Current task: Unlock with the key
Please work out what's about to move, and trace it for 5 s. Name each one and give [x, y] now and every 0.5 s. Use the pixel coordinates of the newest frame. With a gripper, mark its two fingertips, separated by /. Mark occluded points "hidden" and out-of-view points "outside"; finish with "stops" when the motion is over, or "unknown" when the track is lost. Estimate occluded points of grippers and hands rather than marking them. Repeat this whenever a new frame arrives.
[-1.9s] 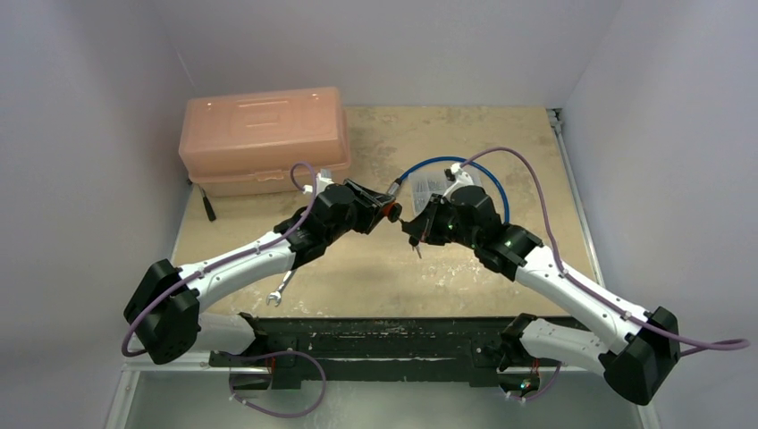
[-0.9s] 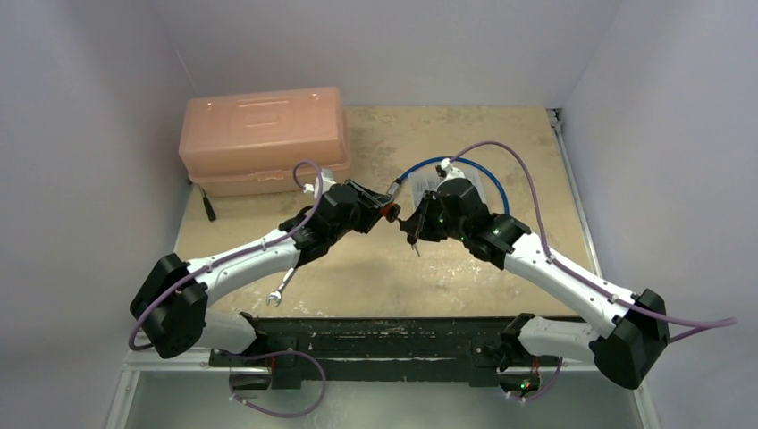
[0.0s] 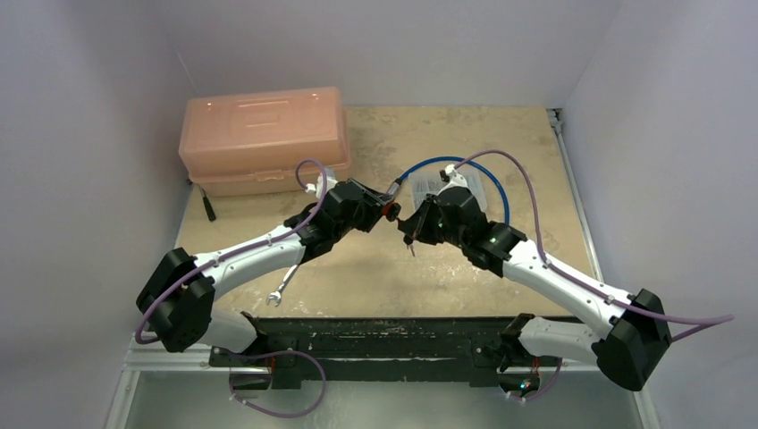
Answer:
orange padlock with black shackle: [384, 209] [383, 209] [384, 210] [384, 211] [384, 209] [387, 205] [386, 204] [384, 200] [382, 196] [380, 191] [379, 186]
bunch of black-headed keys: [407, 236] [406, 234] [405, 234] [402, 235] [402, 231] [407, 227] [405, 227] [402, 224] [399, 221] [397, 218] [396, 214]
robot's left gripper: [386, 210]/[392, 199] [383, 210]/[390, 200] [384, 212]/[391, 202] [385, 213]/[392, 203] [384, 212]/[391, 202] [389, 208]/[396, 198] [386, 208]/[394, 198] [384, 205]/[391, 196] [381, 200]/[388, 191] [380, 193]/[387, 185] [378, 188]/[385, 181]
robot's right gripper: [402, 226]/[402, 226] [400, 222]/[400, 222] [398, 224]/[398, 224] [398, 225]/[398, 225] [397, 221]/[397, 221] [402, 216]/[402, 216] [399, 218]/[399, 218] [397, 216]/[397, 216] [394, 212]/[394, 212] [392, 208]/[392, 208] [392, 204]/[392, 204]

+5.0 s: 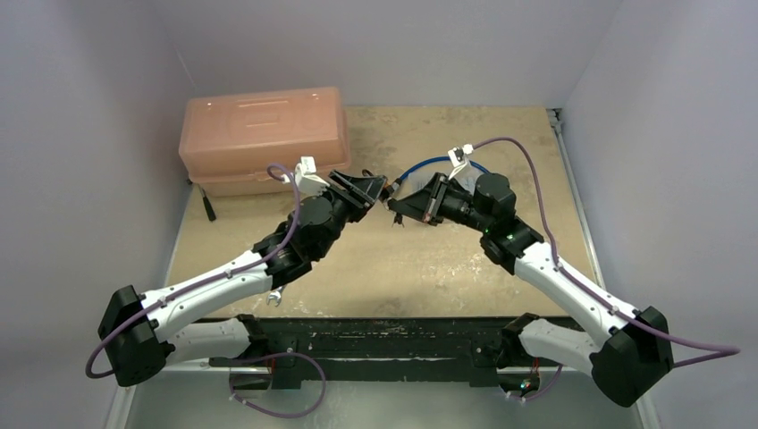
orange padlock with black shackle: [379, 186] [393, 210] [396, 216] [397, 216] [395, 215] [393, 215] [395, 215] [396, 214] [397, 213] [397, 214] [399, 219]
bunch of black-headed keys: [396, 213] [406, 236] [409, 240] [409, 240] [407, 239] [405, 238] [407, 238] [410, 234] [414, 232] [416, 233] [420, 241]
robot's left gripper: [378, 188]/[385, 181] [393, 209]/[400, 202] [398, 218]/[404, 210] [398, 217]/[404, 207] [397, 218]/[402, 208] [392, 215]/[397, 206] [393, 217]/[398, 206] [393, 216]/[398, 205] [394, 216]/[398, 206] [393, 218]/[399, 207] [374, 221]/[384, 206]
robot's right gripper: [393, 204]/[393, 204] [409, 208]/[424, 205] [412, 213]/[427, 207] [403, 226]/[422, 219] [396, 220]/[414, 215] [391, 218]/[408, 214] [390, 228]/[405, 223] [392, 221]/[409, 217] [389, 217]/[404, 213] [391, 218]/[398, 216] [398, 225]/[404, 222]

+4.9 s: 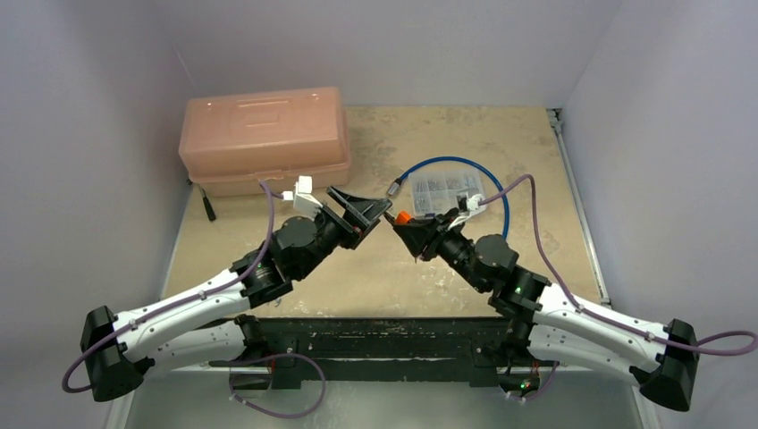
orange padlock with black shackle: [399, 218] [399, 229] [382, 243] [356, 254] [340, 257] [349, 248] [350, 249] [361, 246] [367, 244] stops
bunch of black-headed keys: [419, 241] [424, 249] [407, 259] [378, 264] [361, 266] [368, 261] [370, 263] [383, 256] [393, 251] stops
robot's left gripper: [378, 219]/[388, 202] [362, 224]/[372, 217] [347, 233]/[361, 232] [293, 231]/[313, 234] [280, 237]/[303, 240] [281, 237]/[304, 241] [283, 238]/[305, 241] [282, 237]/[305, 241] [282, 237]/[305, 241] [282, 237]/[305, 241] [280, 235]/[312, 240]
robot's right gripper: [397, 225]/[404, 222] [397, 238]/[402, 233] [394, 245]/[398, 241] [355, 260]/[359, 259] [337, 257]/[341, 258] [347, 248]/[351, 250] [345, 245]/[355, 250] [350, 236]/[371, 242] [366, 221]/[396, 223] [357, 230]/[388, 226] [393, 196]/[425, 192]

